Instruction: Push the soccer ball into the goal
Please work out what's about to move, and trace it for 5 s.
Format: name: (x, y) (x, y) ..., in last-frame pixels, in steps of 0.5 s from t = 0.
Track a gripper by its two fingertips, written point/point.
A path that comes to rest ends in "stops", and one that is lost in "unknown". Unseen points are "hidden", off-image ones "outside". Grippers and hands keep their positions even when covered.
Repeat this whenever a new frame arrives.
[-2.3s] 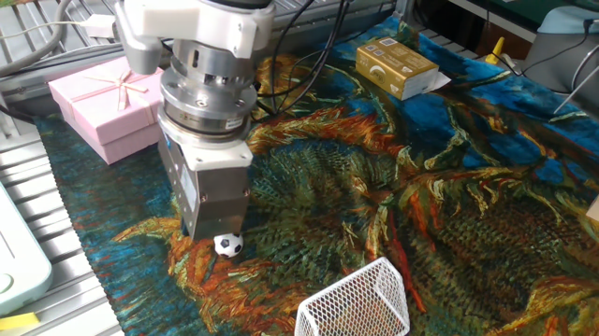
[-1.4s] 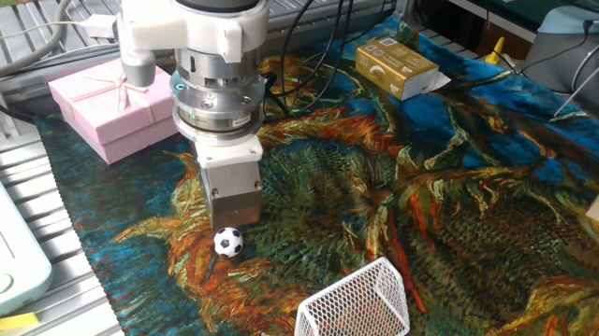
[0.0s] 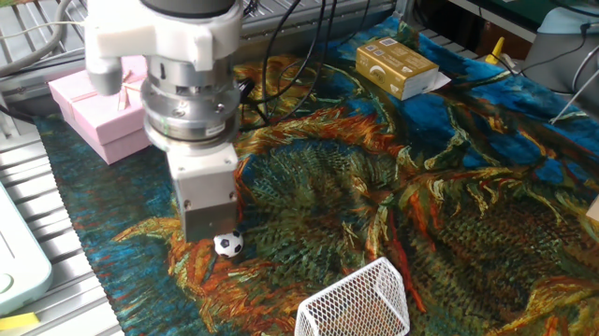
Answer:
small black and white soccer ball: (228, 243) (228, 243) (228, 243) (228, 243) (228, 243) (232, 242) (238, 241) (243, 242) (243, 243) (249, 251) (251, 254)
robot gripper: (208, 225)/(213, 225) (207, 230)/(213, 230) (206, 236)/(212, 236) (206, 236)/(212, 236) (210, 236)/(215, 236) (216, 238)/(221, 238) (221, 239)/(227, 239) (224, 240)/(230, 240) (225, 239)/(230, 239) (231, 242)/(237, 242) (241, 240)/(246, 240)

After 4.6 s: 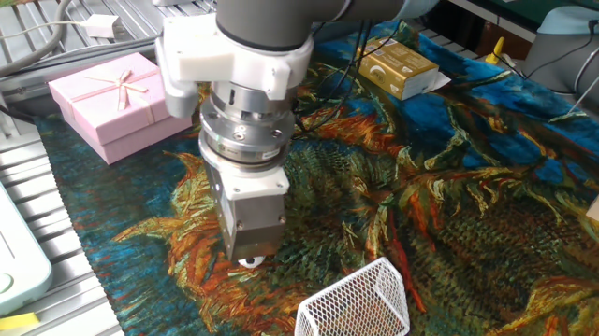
small black and white soccer ball: (250, 253) (251, 255) (251, 259) hidden hidden hidden hidden hidden hidden hidden (296, 251)
robot gripper: (233, 243)/(239, 243) (242, 240)/(248, 240) (233, 245)/(239, 245) (220, 261)/(226, 261) (226, 270)/(232, 270) (231, 270)/(237, 270) (241, 263)/(247, 263) (256, 259)/(261, 259) (266, 254)/(272, 254) (275, 250)/(281, 250) (270, 245)/(275, 245)

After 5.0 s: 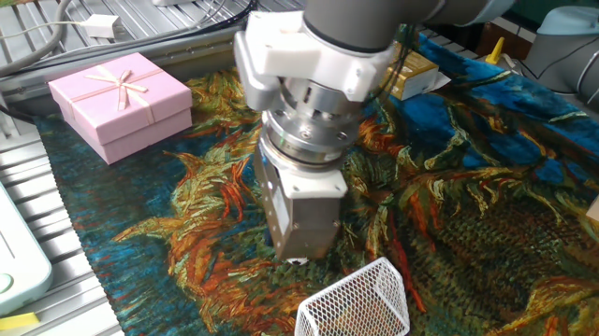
small black and white soccer ball: (296, 251) (296, 251) (296, 251) (296, 251) (296, 251) (296, 254) (298, 260) (304, 276) (310, 300) (301, 309) (285, 313)
robot gripper: (270, 245)/(275, 245) (255, 228)/(260, 228) (258, 221)/(263, 221) (268, 215)/(273, 215) (277, 221)/(283, 221) (283, 231)/(288, 231) (287, 245)/(293, 245) (295, 260)/(300, 260) (301, 274)/(307, 274) (304, 283)/(310, 283) (297, 291)/(303, 291)

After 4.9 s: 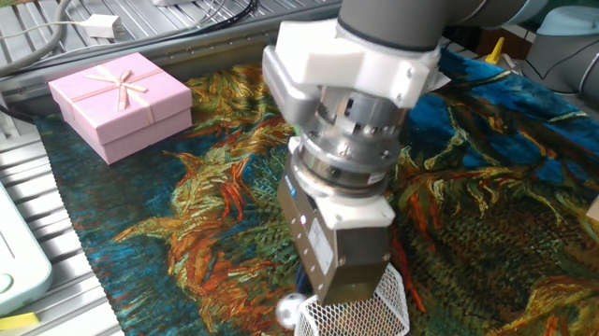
small black and white soccer ball: (293, 311) (254, 324) (227, 334) (224, 334) (224, 334) (224, 334) (224, 334) hidden hidden (274, 313) (275, 313)
robot gripper: (300, 290)/(306, 290) (285, 295)/(291, 295) (252, 287)/(258, 287) (209, 301)/(215, 301) (177, 324)/(183, 324) (171, 334)/(177, 334) (174, 334)/(180, 334) (191, 334)/(197, 334) (226, 334)/(232, 334) (238, 330)/(243, 330) (249, 324)/(254, 324)

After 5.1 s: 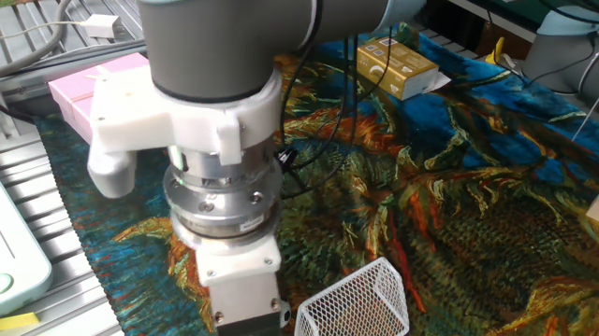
small black and white soccer ball: (275, 313) hidden hidden (301, 294) stops
robot gripper: (251, 323)/(256, 323) (271, 315)/(276, 315) (277, 311)/(283, 311) (270, 301)/(275, 301) (237, 268)/(242, 268) (236, 257)/(241, 257) (248, 253)/(254, 253) (266, 259)/(271, 259) (291, 269)/(297, 269) (282, 278)/(287, 278) (280, 275)/(285, 275)

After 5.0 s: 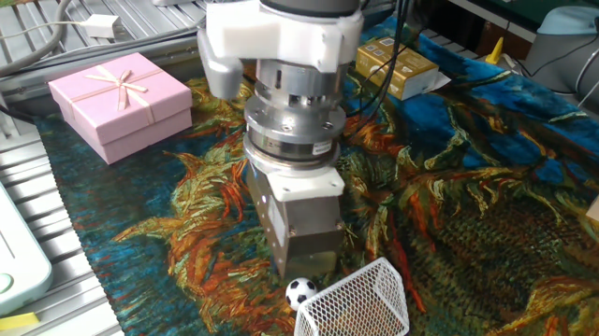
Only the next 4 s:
small black and white soccer ball: (301, 294) (307, 305) (316, 333) stops
robot gripper: (280, 275)/(285, 275) (298, 287)/(303, 287) (305, 296)/(310, 296) (287, 288)/(293, 288) (264, 256)/(270, 256) (241, 214)/(247, 214) (228, 197)/(234, 197) (220, 197)/(226, 197) (214, 201)/(220, 201)

